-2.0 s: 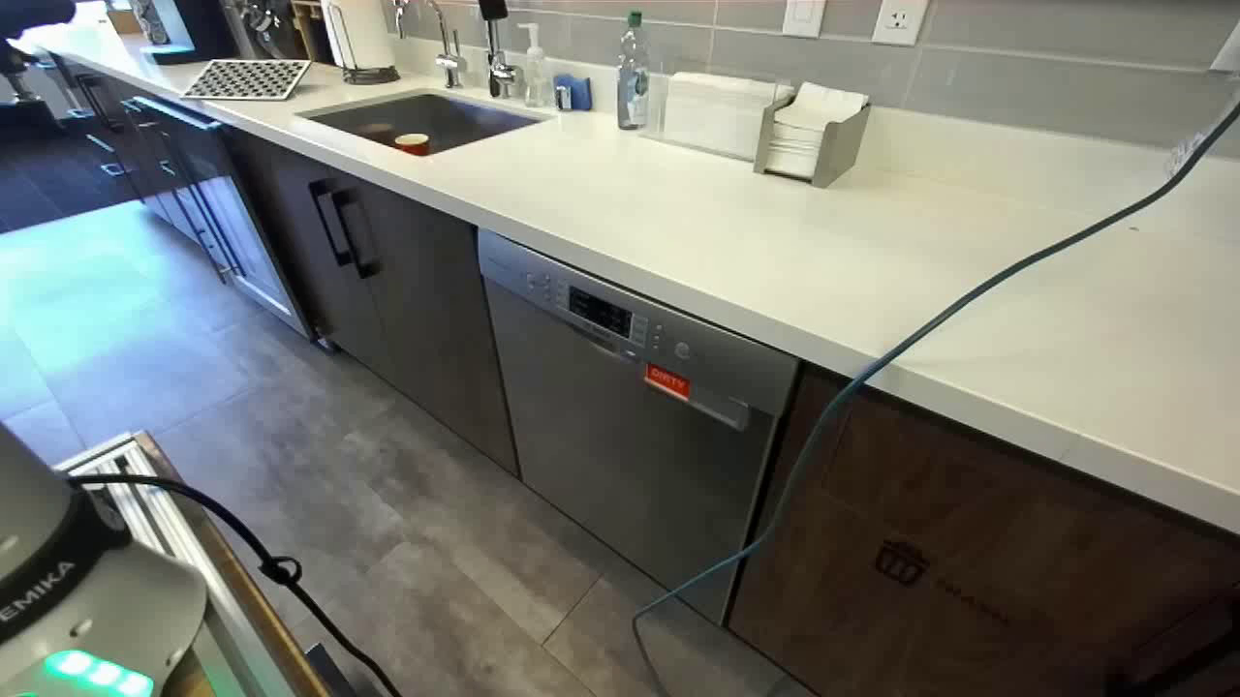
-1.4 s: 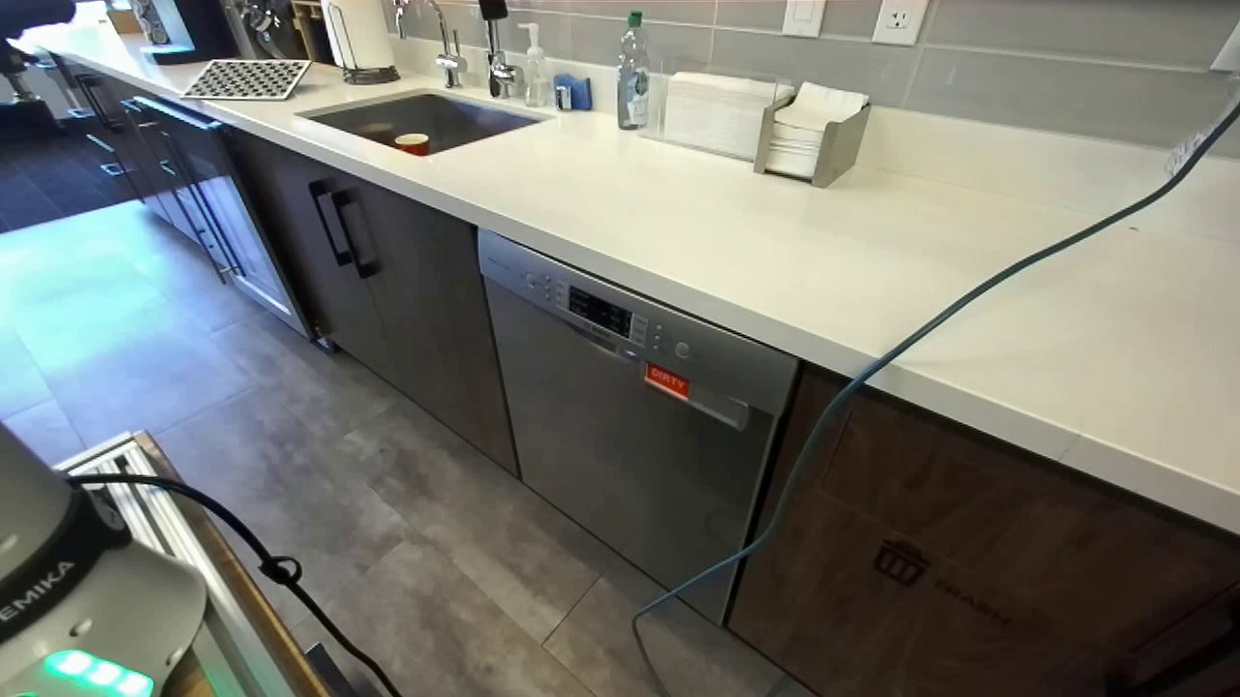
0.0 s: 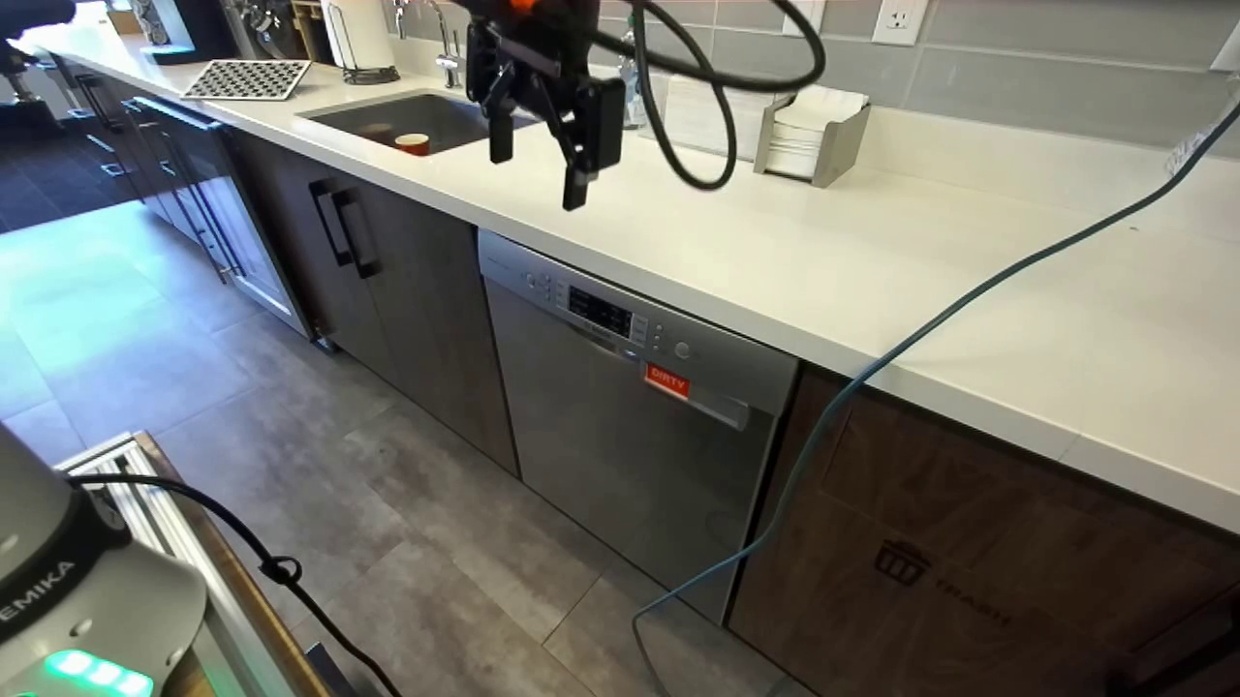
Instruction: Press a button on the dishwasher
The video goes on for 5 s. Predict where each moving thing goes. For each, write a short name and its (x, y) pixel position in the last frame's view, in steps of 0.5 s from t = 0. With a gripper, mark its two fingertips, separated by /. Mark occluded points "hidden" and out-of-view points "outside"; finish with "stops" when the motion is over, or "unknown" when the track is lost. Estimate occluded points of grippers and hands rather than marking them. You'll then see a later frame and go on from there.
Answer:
gripper: (575, 205)/(508, 163) (567, 258)/(518, 200) (575, 296)/(540, 233) (584, 335)/(563, 271) (608, 367)/(590, 303) (602, 371)/(590, 305) (598, 385)/(597, 324) (622, 367)/(624, 341) (638, 355)/(638, 355) (643, 351)/(643, 351) (654, 354)/(654, 353)

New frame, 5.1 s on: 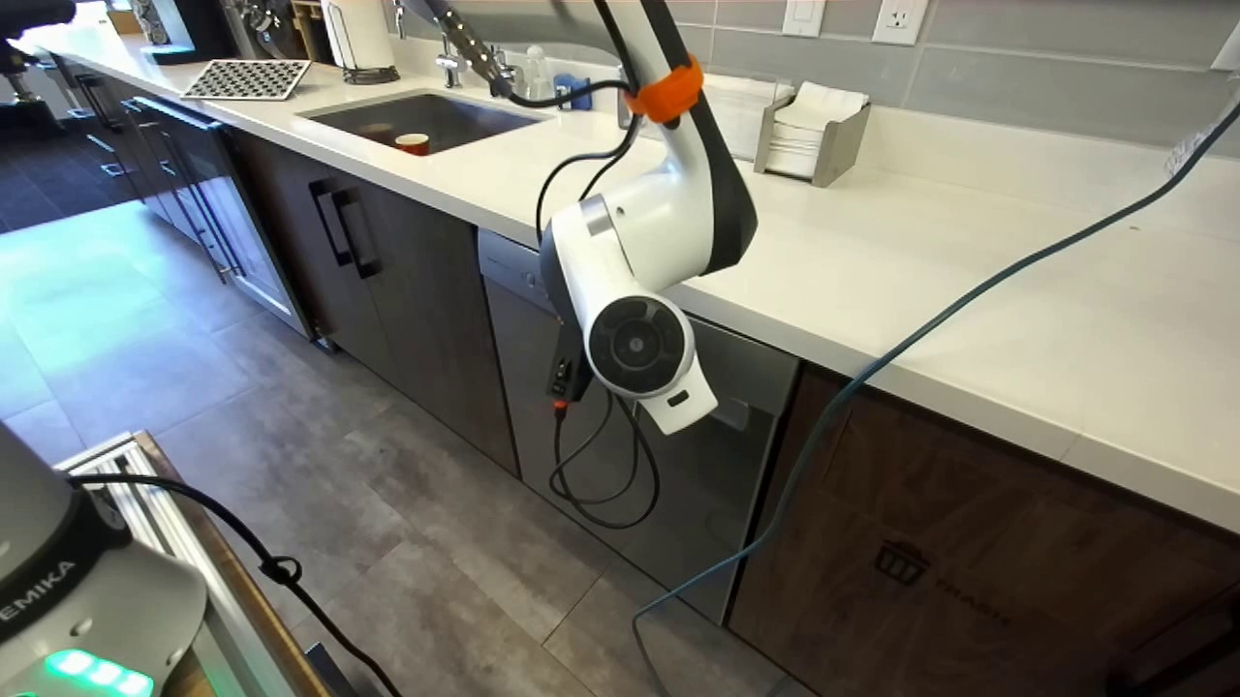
gripper: (655, 354)/(655, 353) (655, 354)/(655, 353) (654, 354)/(654, 354) (654, 354)/(654, 353) (653, 352)/(654, 352) (653, 352)/(654, 351) (653, 352)/(653, 351) (653, 351)/(653, 351) (653, 351)/(653, 351) (652, 362)/(658, 349) (650, 413)/(665, 365)

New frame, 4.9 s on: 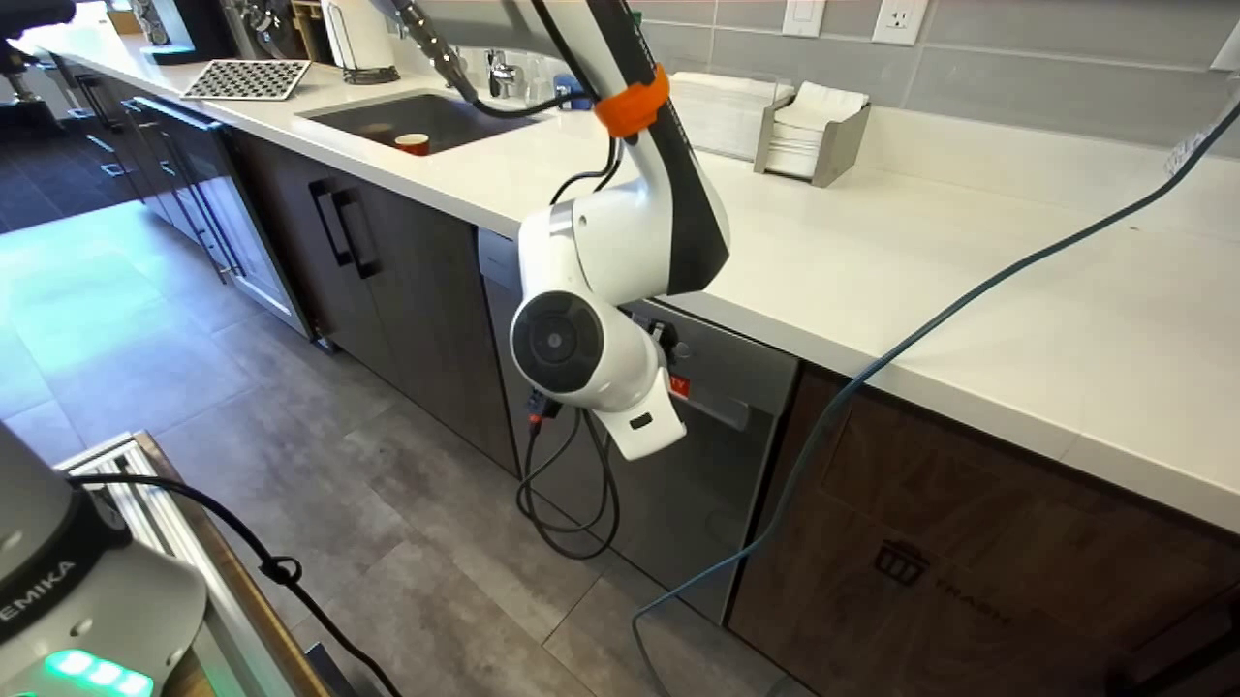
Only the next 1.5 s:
gripper: (653, 408)/(667, 365) (639, 432)/(641, 367) (611, 417)/(593, 355) (588, 399)/(557, 344)

